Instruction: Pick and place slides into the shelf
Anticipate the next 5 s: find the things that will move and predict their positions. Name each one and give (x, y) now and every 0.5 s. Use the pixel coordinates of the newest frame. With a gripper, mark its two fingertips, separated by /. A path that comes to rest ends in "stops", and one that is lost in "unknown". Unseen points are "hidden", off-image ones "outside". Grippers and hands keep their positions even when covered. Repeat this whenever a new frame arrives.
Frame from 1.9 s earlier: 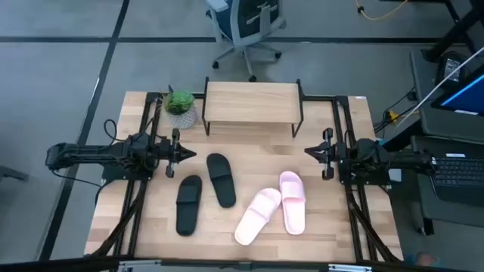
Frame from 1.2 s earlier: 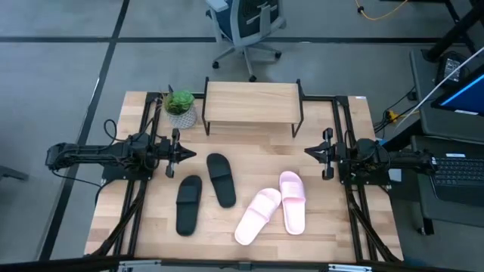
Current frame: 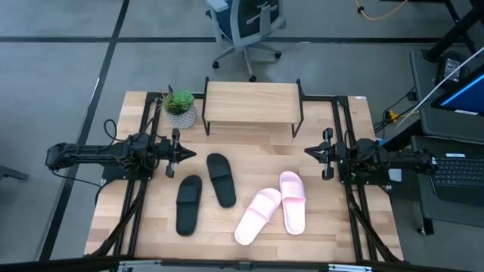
robot's left gripper: (197, 154)/(197, 154) (197, 154)/(197, 154) (197, 154)/(197, 154) (197, 154)/(197, 154) (197, 154)/(197, 154) (197, 154)/(197, 154) (197, 153)/(197, 153) (198, 145)/(198, 145) (204, 149)/(204, 149) (204, 150)/(204, 150) (203, 156)/(203, 156)

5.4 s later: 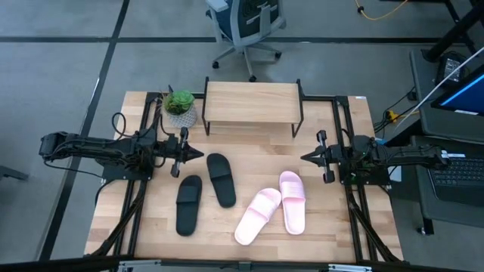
robot's left gripper: (204, 155)/(204, 155) (209, 164)/(209, 164) (208, 177)/(208, 177) stops
robot's right gripper: (301, 158)/(301, 157) (302, 163)/(302, 163) (299, 176)/(299, 176) (294, 188)/(294, 188) (288, 197)/(288, 197) (295, 203)/(295, 201) (293, 201)/(294, 196) (294, 204)/(296, 195) (293, 200)/(294, 191) stops

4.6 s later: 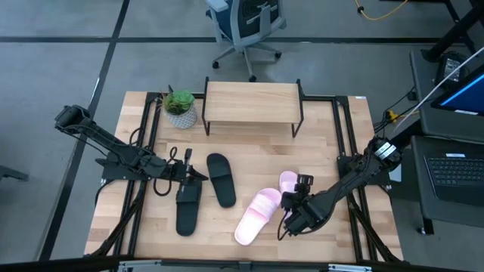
pink slide sandal: (293, 202) (292, 201) (292, 199) (292, 199) (292, 199) (293, 195) (292, 191) (287, 180) (285, 170) (288, 157) (287, 145)
robot's right gripper: (294, 200)/(296, 191) (296, 198)/(297, 190) (293, 194)/(294, 188) (293, 191)/(294, 190) (293, 192)/(293, 191) (295, 186)/(295, 186) (298, 181)/(298, 181) (290, 171)/(290, 171) (288, 160)/(288, 159) (293, 147)/(293, 147) (292, 134)/(292, 134)

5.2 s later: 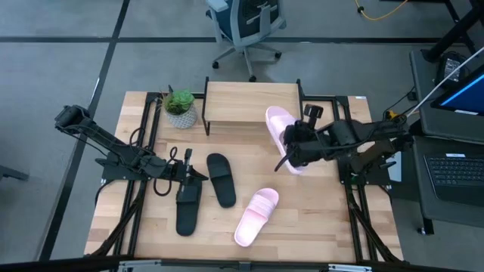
pink slide sandal: (287, 141) (289, 125) (290, 111) (289, 105) (288, 99) (287, 95) (287, 98) (286, 101) stops
robot's right gripper: (291, 127)/(291, 126) (294, 111)/(294, 110) (296, 99)/(296, 98) (292, 92)/(292, 91) (293, 82)/(293, 82) (289, 84)/(289, 84) (288, 88)/(288, 88) (289, 89)/(289, 89) (288, 91)/(289, 91) stops

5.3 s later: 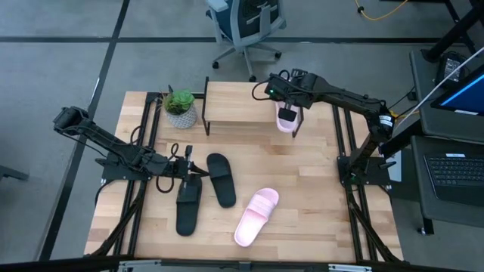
robot's right gripper: (289, 94)/(289, 94) (289, 95)/(290, 94) (290, 95)/(290, 94) (290, 93)/(290, 93) (288, 95)/(289, 95) (289, 94)/(289, 93) (289, 91)/(289, 91) (289, 92)/(289, 92) (289, 95)/(289, 95) (288, 99)/(289, 96) (287, 104)/(289, 95)

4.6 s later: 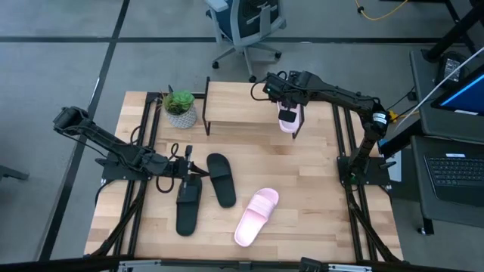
robot's left gripper: (210, 175)/(210, 175) (210, 175)/(210, 175) (210, 175)/(210, 175) (210, 175)/(210, 175) (209, 178)/(209, 178) (208, 181)/(208, 181) (208, 181)/(208, 181) (205, 189)/(205, 189) (204, 190)/(204, 190) stops
robot's right gripper: (288, 100)/(289, 96) (286, 103)/(288, 93) (289, 106)/(292, 95) (285, 112)/(289, 101) (276, 128)/(281, 117) (277, 163)/(281, 152) (274, 190)/(276, 178) (275, 203)/(278, 191) (267, 227)/(270, 214) (259, 233)/(263, 220) (259, 227)/(263, 215)

